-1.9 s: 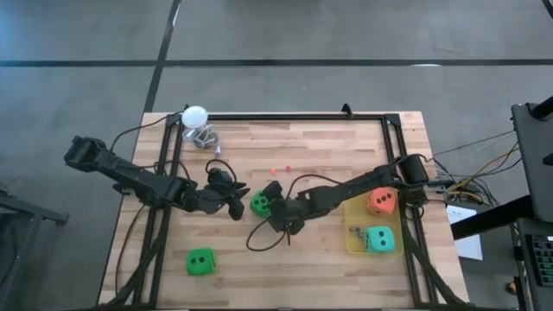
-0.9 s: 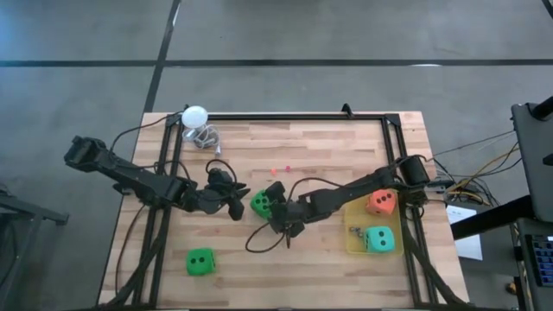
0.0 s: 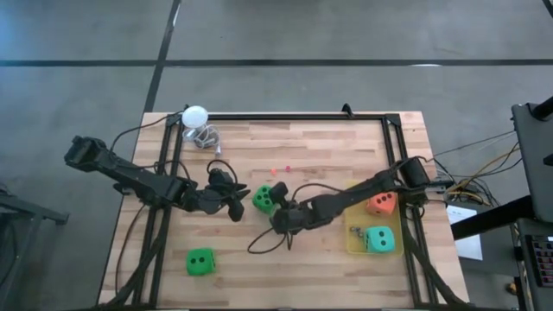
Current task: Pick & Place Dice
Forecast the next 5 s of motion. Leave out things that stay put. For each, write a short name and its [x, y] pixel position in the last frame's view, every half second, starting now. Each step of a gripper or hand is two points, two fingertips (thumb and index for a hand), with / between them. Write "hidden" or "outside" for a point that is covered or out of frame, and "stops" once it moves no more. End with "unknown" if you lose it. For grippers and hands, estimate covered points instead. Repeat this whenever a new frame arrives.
green foam die: [264, 200] [264, 199] [264, 196] [265, 194] [266, 193] [267, 192] [276, 196] [285, 200] [296, 202] [310, 202] [340, 202]
robot's right gripper: [276, 209]/[269, 195] [273, 209]/[264, 197] [273, 207]/[264, 194] [273, 201]/[269, 193] [274, 201]/[273, 199] [274, 202]/[273, 201] [281, 205]/[281, 205] [290, 211]/[290, 211] [299, 208]/[299, 208] [312, 207]/[312, 207] [342, 204]/[342, 204]

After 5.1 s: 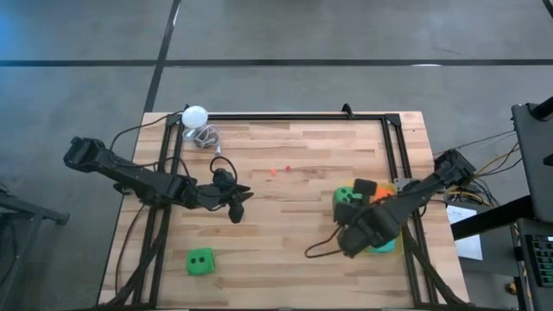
green foam die: [347, 202] [366, 206] [366, 206] [363, 210] [363, 210] [363, 210] [362, 208] hidden hidden hidden hidden
orange foam die: [381, 201] [385, 200] [385, 197] [386, 194] [386, 194] [386, 194] [386, 193] [385, 191] [385, 190] hidden hidden
robot's right gripper: [348, 205]/[348, 205] [367, 209]/[367, 208] [367, 212]/[368, 212] [363, 219]/[363, 219] [366, 208]/[366, 208] [366, 210]/[366, 210] [363, 206]/[363, 206] [360, 203]/[360, 202] [361, 198]/[361, 198] stops

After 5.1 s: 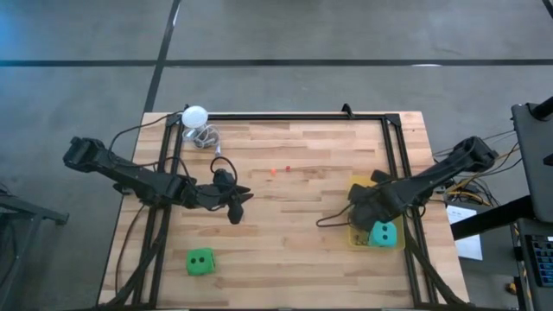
robot's left gripper: [251, 190]/[253, 195] [251, 190]/[253, 195] [251, 190]/[253, 195] [251, 190]/[253, 195] [251, 205]/[252, 210] [229, 228]/[229, 234] [217, 261]/[217, 269] [217, 273]/[218, 282] [209, 270]/[211, 281] [201, 269]/[204, 280] [202, 268]/[204, 276]
robot's right gripper: [364, 198]/[364, 198] [371, 217]/[371, 217] [372, 232]/[372, 232] [371, 230]/[371, 230] [322, 233]/[322, 231] [312, 231]/[313, 222] [315, 229]/[316, 220] stops

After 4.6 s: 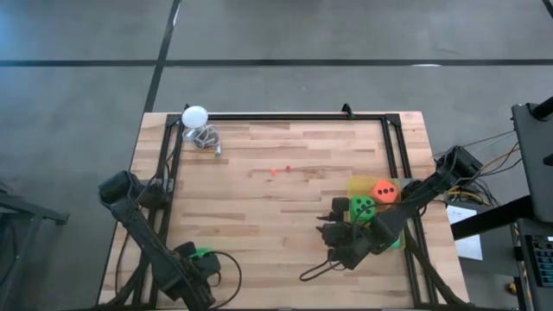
green foam die: [200, 261] [200, 255] [201, 250] [202, 244] [204, 241] [207, 237] [206, 235] [204, 236] [205, 234] [213, 231] [228, 231]
hand on the left: outside outside outside outside outside outside outside [435, 45]/[439, 49] [403, 40]/[407, 45] [332, 31]/[336, 35] [256, 25]/[262, 28]
robot's left gripper: [199, 270]/[202, 281] [202, 267]/[204, 275] [203, 257]/[205, 265] [203, 251]/[206, 258] [206, 249]/[206, 250] [213, 244]/[214, 249] [214, 244]/[216, 249] [186, 244]/[188, 246] [185, 239]/[186, 240] [197, 231]/[198, 232] [222, 219]/[223, 220]

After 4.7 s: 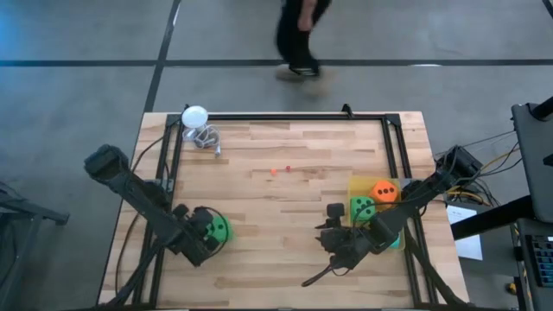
green foam die: [219, 229] [234, 232] [249, 236] [257, 238] [257, 238] [263, 237] [262, 236] [261, 234] [264, 232] [268, 229] [274, 227]
hand on the left: [299, 27]/[303, 30] [228, 23]/[235, 27] [157, 19]/[166, 24] [91, 18]/[101, 23] [22, 24]/[36, 30] outside outside outside outside outside outside
robot's left gripper: [204, 226]/[205, 227] [237, 219]/[238, 220] [251, 224]/[251, 225] [242, 234]/[242, 235] [239, 239]/[239, 240] [247, 238]/[247, 239] [247, 238]/[248, 239] [249, 239]/[249, 240] [248, 239]/[249, 240] [247, 242]/[248, 243] [245, 242]/[245, 243]
robot's right gripper: [316, 237]/[316, 229] [316, 237]/[315, 229] [304, 242]/[304, 233] [291, 253]/[287, 240] [278, 254]/[274, 242] [278, 251]/[274, 239] [271, 248]/[266, 238] [269, 245]/[263, 236] [268, 241]/[265, 236] [267, 238]/[267, 236] [278, 235]/[278, 234]

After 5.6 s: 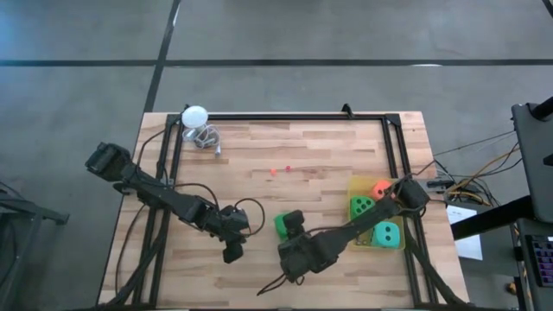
green foam die: [289, 226] [299, 220] [331, 222] [351, 225] [362, 228] [366, 227] [366, 227] [363, 228] stops
robot's left gripper: [245, 241]/[246, 242] [246, 240]/[246, 241] [269, 219]/[270, 220] [279, 207]/[279, 208] [278, 201]/[278, 202] stops
robot's right gripper: [289, 232]/[288, 231] [298, 226]/[298, 226] [330, 221]/[330, 221] [354, 230]/[354, 230] [364, 232]/[364, 232] [372, 227]/[372, 226] [367, 232]/[367, 232] [361, 237]/[361, 236] [358, 241]/[358, 241] [357, 245]/[358, 239] [358, 243]/[360, 231]

